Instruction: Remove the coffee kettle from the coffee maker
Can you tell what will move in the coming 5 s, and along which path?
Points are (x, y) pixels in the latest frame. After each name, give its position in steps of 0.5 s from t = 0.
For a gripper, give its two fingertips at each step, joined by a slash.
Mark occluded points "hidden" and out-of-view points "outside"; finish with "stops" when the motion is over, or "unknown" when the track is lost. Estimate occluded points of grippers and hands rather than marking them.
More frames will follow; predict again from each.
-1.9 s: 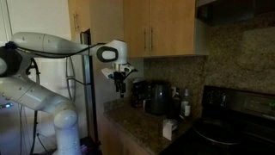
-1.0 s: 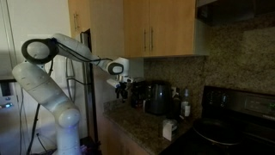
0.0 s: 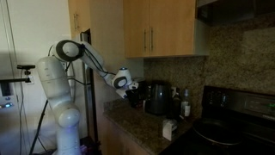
gripper: (136, 105)/(131, 101) (137, 104)/(132, 100) (144, 105)/(138, 102) (144, 104)/(138, 101) (146, 95)/(140, 93) (145, 97)/(139, 94) (142, 100)/(137, 97) (141, 100)/(136, 97) (141, 103)/(137, 100) (147, 98)/(141, 94) (140, 95)/(133, 91)

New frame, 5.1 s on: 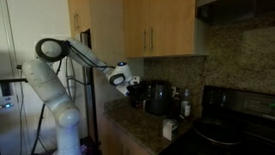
gripper: (139, 99)/(133, 95) (139, 105)/(133, 101) (143, 104)/(137, 100) (144, 102)/(138, 99) (146, 107)/(140, 104) (150, 104)/(146, 102) (149, 105)/(147, 104) (145, 110)/(143, 108) (142, 111)/(139, 109) (150, 108)/(144, 105) (149, 107)/(144, 105)

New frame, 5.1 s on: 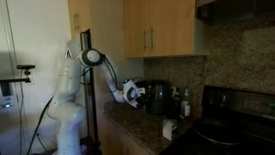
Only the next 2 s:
black basket-like pot with silver handle: (155, 107) (153, 107) (149, 108) (150, 109) (151, 109)
gripper: (148, 107)/(144, 105) (144, 107)/(142, 106) (138, 110)/(137, 109) (141, 115)/(137, 113) (140, 115)/(135, 112)

